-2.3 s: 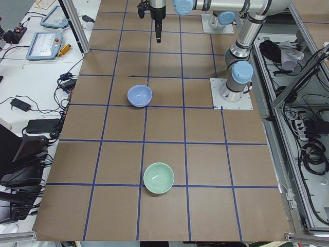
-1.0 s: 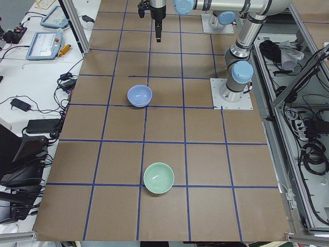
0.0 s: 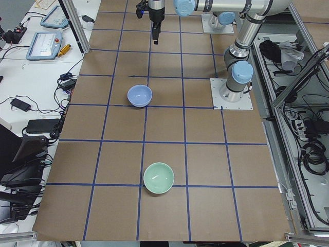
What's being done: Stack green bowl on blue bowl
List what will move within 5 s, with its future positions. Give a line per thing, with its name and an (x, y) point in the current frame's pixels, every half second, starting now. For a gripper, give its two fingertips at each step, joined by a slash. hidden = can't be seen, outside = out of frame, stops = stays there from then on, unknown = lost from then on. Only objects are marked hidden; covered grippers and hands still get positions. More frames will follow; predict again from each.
robot's left gripper: (156, 44)/(159, 34) (153, 57)/(158, 46) (153, 72)/(159, 60) (156, 94)/(165, 82) (166, 123)/(176, 110) (164, 141)/(177, 130) (163, 159)/(179, 150) (162, 170)/(178, 162) (162, 174)/(178, 168) (162, 176)/(178, 171) (161, 179)/(177, 174)

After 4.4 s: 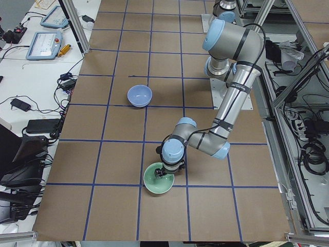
green bowl: (159, 178) (159, 178) (159, 178) (157, 180) (157, 180) (157, 179) (154, 174) (143, 153) (128, 120) (124, 97) (129, 89)
robot's left gripper: (162, 176)/(178, 170) (161, 178)/(177, 173) (162, 180)/(176, 175) (167, 179)/(171, 177) (169, 178)/(171, 178) (169, 178)/(171, 177) (169, 173)/(170, 172) (159, 153)/(160, 153) (139, 118)/(141, 117) (135, 89)/(136, 89) (140, 82)/(141, 82)

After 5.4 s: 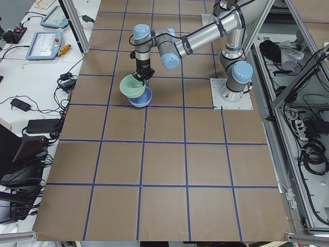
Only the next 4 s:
green bowl: (133, 86) (135, 88) (138, 90) (139, 92) stops
robot's left gripper: (144, 85)/(145, 85) (148, 88)/(148, 87) (149, 88)/(150, 88) (145, 88)/(154, 85) (145, 79)/(156, 72) (148, 62)/(154, 52) (154, 50)/(155, 39) (159, 43)/(160, 32) (160, 41)/(161, 31)

